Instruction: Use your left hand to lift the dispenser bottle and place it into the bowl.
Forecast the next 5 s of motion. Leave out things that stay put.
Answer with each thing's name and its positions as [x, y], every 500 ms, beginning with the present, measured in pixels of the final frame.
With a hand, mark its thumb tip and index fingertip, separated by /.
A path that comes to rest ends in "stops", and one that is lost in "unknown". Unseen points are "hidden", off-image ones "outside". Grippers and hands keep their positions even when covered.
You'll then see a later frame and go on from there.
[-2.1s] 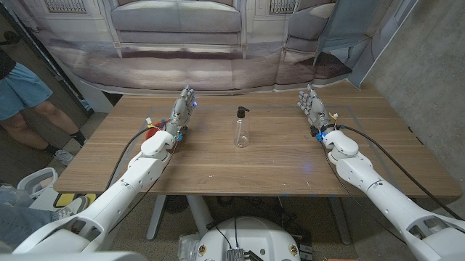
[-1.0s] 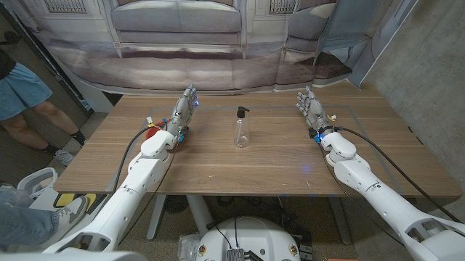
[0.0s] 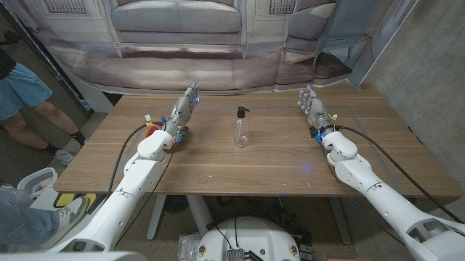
left robot hand: [195, 83]/[196, 86] [197, 82]/[198, 85] [198, 83]/[198, 85] [199, 84]/[200, 85] [201, 85]/[202, 86] [206, 86]/[206, 84] [209, 87]/[209, 83] [211, 89]/[210, 83] [213, 92]/[211, 83] [216, 93]/[211, 82] [219, 94]/[212, 81]

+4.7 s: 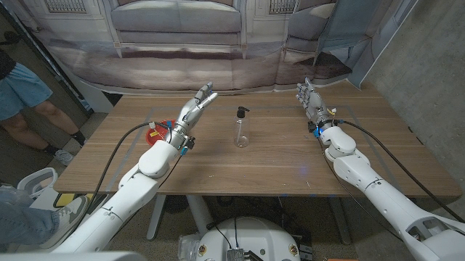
left robot hand: [217, 94]/[211, 82] [221, 94]/[213, 81] [227, 97]/[218, 82] [233, 100]/[221, 83] [235, 103]/[222, 85] [237, 105]/[222, 87] [239, 108]/[223, 89] [243, 111]/[227, 92] [246, 113]/[229, 93] [248, 113]/[231, 94] [249, 114]/[233, 95]

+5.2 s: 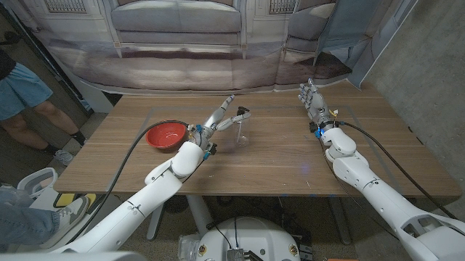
left robot hand: [250, 115]/[234, 95] [252, 117]/[235, 98] [252, 118]/[235, 99] [253, 118]/[236, 99] [254, 119]/[239, 100] [253, 121]/[241, 103] [253, 122]/[243, 105] stops

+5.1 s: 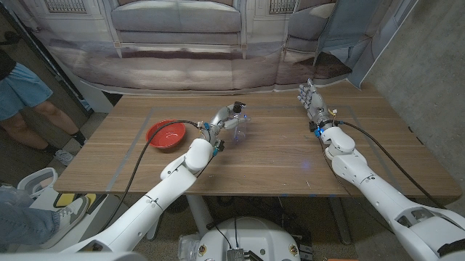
clear dispenser bottle with black pump: [239, 123] [239, 121] [237, 119] [235, 118] [237, 115] [238, 113] [235, 111] [231, 109] [228, 109] [223, 107] [217, 107]
left robot hand: [250, 118]/[246, 105] [250, 117]/[245, 104] [248, 115]/[243, 101] [246, 113]/[243, 99] [248, 111]/[244, 96] [249, 108]/[245, 94] [247, 106]/[243, 92] [244, 106]/[240, 90] [240, 104]/[236, 89] [236, 104]/[232, 88] [229, 103]/[225, 87]

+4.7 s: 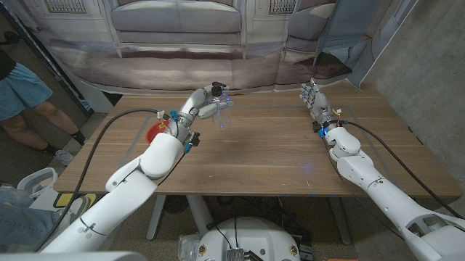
clear dispenser bottle with black pump: [221, 107] [213, 107] [206, 106] [199, 105] [192, 103] [182, 102] [172, 101] [163, 100] [153, 101] [144, 102] [141, 103]
left robot hand: [233, 103]/[229, 88] [226, 103]/[221, 86] [219, 102]/[214, 86] [212, 99]/[207, 84] [205, 98]/[199, 83] [195, 96]/[189, 82] [185, 94]/[179, 80] [176, 93]/[169, 79] [166, 94]/[159, 80] [156, 94]/[148, 80] [153, 95]/[145, 82]
right robot hand: [312, 78]/[303, 85] [312, 78]/[302, 84] [310, 78]/[302, 84] [309, 77]/[301, 84] [309, 76]/[300, 83] [307, 76]/[299, 83] [306, 76]/[298, 83] [306, 75]/[297, 83] stops

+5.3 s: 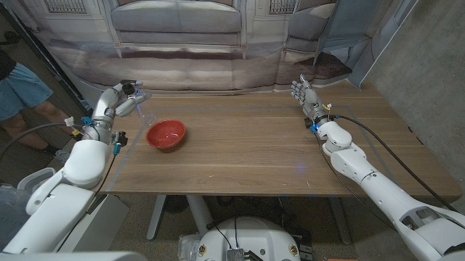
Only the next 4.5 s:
clear dispenser bottle with black pump: [139, 104] [144, 104] [149, 105] [153, 108] [157, 112] [160, 116] [162, 120] [163, 125] [161, 128] [161, 128]
left robot hand: [151, 95]/[143, 83] [155, 94]/[147, 83] [159, 95]/[151, 85] [163, 98]/[155, 88] [166, 102]/[159, 92] [169, 107]/[163, 96] [171, 111]/[165, 102] [170, 115]/[166, 105] stops

